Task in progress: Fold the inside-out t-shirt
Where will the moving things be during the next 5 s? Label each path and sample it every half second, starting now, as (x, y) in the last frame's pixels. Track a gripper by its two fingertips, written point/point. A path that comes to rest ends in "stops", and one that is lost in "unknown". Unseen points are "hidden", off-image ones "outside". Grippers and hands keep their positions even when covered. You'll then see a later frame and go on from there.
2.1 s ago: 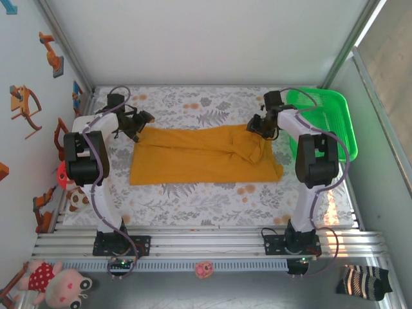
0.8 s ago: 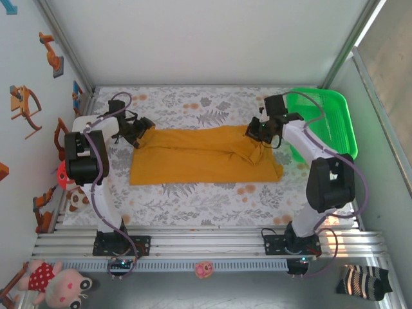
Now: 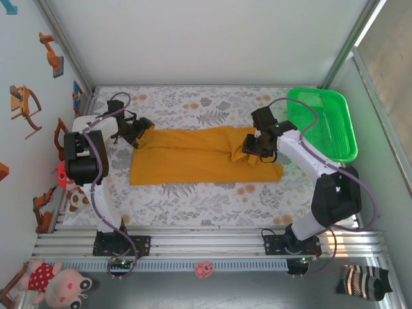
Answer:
robot's left gripper: (144, 142)/(153, 130) (144, 142)/(153, 130) (142, 142)/(151, 130) (142, 142)/(151, 130) (142, 142)/(151, 130) (142, 142)/(151, 130) (141, 142)/(150, 130) (141, 142)/(150, 130) (141, 141)/(149, 129) (140, 138)/(148, 126) (139, 134)/(147, 122)
robot's right gripper: (246, 150)/(255, 152) (250, 160)/(252, 161) (263, 165)/(263, 165) (257, 160)/(265, 161) (253, 150)/(257, 151) (260, 156)/(260, 156) (260, 167)/(266, 168) (229, 160)/(237, 160) (233, 164)/(233, 164) (222, 156)/(222, 156) (224, 160)/(230, 161)

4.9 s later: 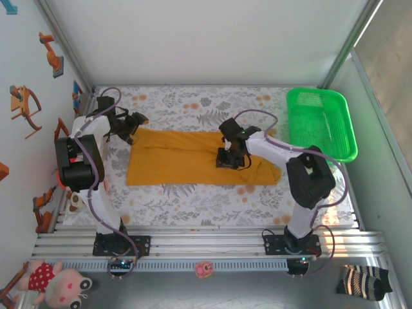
robot's left gripper: (140, 137)/(148, 124) (132, 137)/(142, 124) (135, 147)/(145, 137) (141, 148)/(141, 148) (141, 151)/(142, 150) (143, 132)/(149, 125) (145, 150)/(151, 143) (140, 151)/(146, 143) (138, 150)/(144, 143) (135, 138)/(142, 130) (135, 138)/(142, 130)
robot's right gripper: (219, 167)/(224, 167) (246, 175)/(258, 176) (247, 175)/(257, 177) (264, 174)/(264, 174) (268, 180)/(275, 182) (252, 143)/(255, 145) (246, 157)/(248, 158) (248, 146)/(251, 148) (255, 162)/(255, 162) (259, 155)/(272, 160) (258, 158)/(272, 163)

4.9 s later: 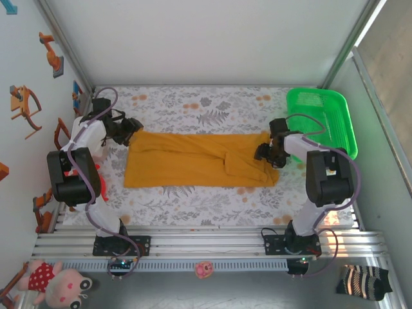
orange t-shirt: (200, 160) (199, 160) (200, 159) (210, 157) (203, 156) (190, 156) (187, 156) (183, 156) stops
robot's left gripper: (135, 138)/(142, 130) (136, 138)/(143, 130) (138, 142)/(145, 134) (146, 145)/(153, 138) (151, 147)/(159, 140) (155, 146)/(162, 139) (156, 145)/(163, 139) (157, 145)/(164, 138) (148, 138)/(156, 129) (156, 132)/(165, 123) (188, 162)/(199, 155)
robot's right gripper: (258, 158)/(272, 163) (243, 156)/(255, 162) (250, 159)/(250, 159) (265, 148)/(266, 148) (249, 141)/(250, 141) (207, 146)/(208, 146) (190, 146)/(191, 146) (178, 146)/(178, 146) (150, 137)/(165, 139) (205, 137)/(205, 138) (205, 149)/(205, 149)

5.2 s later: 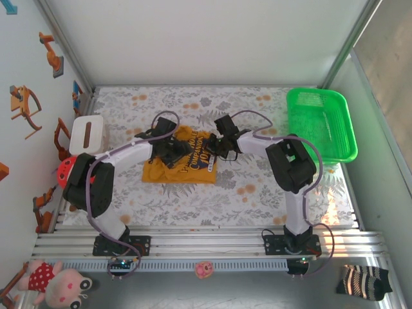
robot's left gripper: (179, 161)/(190, 154) (149, 155)/(160, 146) (167, 159)/(184, 159) (168, 162)/(168, 162) (137, 173)/(146, 169) (150, 143)/(169, 138) (172, 145)/(189, 142) (172, 134)/(172, 134) (134, 126)/(146, 117) (158, 161)/(172, 151) (166, 138)/(180, 130)
robot's right gripper: (205, 150)/(205, 150) (207, 151)/(207, 151) (207, 151)/(207, 151) (207, 152)/(207, 152) (208, 152)/(208, 152) (208, 152)/(208, 153) (208, 153)/(208, 153) (208, 153)/(208, 153) (208, 153)/(208, 153) (208, 153)/(208, 153) (217, 167)/(217, 167)

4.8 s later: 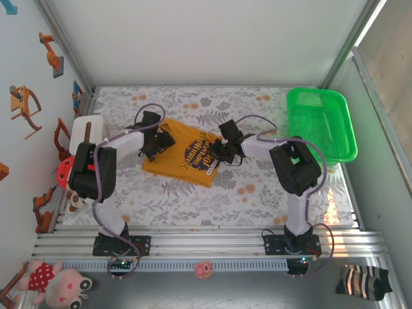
orange t-shirt: (183, 153) (190, 153) (194, 153) (202, 152) stops
robot's left gripper: (158, 155)/(171, 145) (169, 115)/(183, 108) (169, 152)/(183, 141) (177, 137)/(190, 127) (163, 139)/(178, 129) (172, 172)/(188, 165) (190, 137)/(205, 131) (190, 144)/(205, 138) (189, 144)/(204, 138) (188, 145)/(200, 138) (180, 136)/(194, 127)
robot's right gripper: (212, 156)/(212, 156) (209, 149)/(213, 151) (219, 152)/(219, 152) (224, 170)/(224, 170) (225, 159)/(233, 161) (231, 175)/(237, 176) (230, 175)/(235, 176) (229, 172)/(235, 173) (228, 172)/(231, 172) (235, 176)/(235, 176) (234, 168)/(239, 169)

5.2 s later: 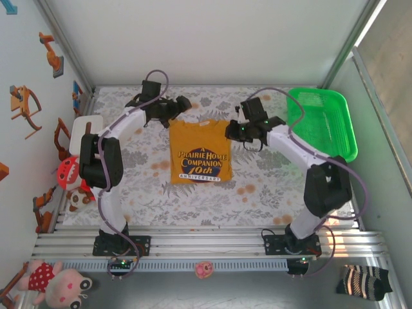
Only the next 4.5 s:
orange t-shirt: (201, 151) (201, 151) (202, 150) (202, 150) (202, 150) (202, 150) (202, 150) (201, 148) (199, 143) (205, 124)
robot's left gripper: (178, 120)/(191, 109) (173, 130)/(185, 120) (160, 121)/(175, 112) (159, 128)/(176, 123) (168, 131)/(184, 127) (176, 132)/(185, 129) (184, 130)/(184, 130) (179, 124)/(179, 124) (179, 118)/(180, 118) (178, 85)/(179, 85)
robot's right gripper: (226, 135)/(228, 135) (221, 138)/(221, 138) (225, 114)/(233, 118) (227, 120)/(238, 125) (215, 123)/(224, 127) (216, 125)/(222, 128) (218, 129)/(219, 129) (222, 121)/(223, 122) (220, 120)/(221, 120) (229, 83)/(229, 83)

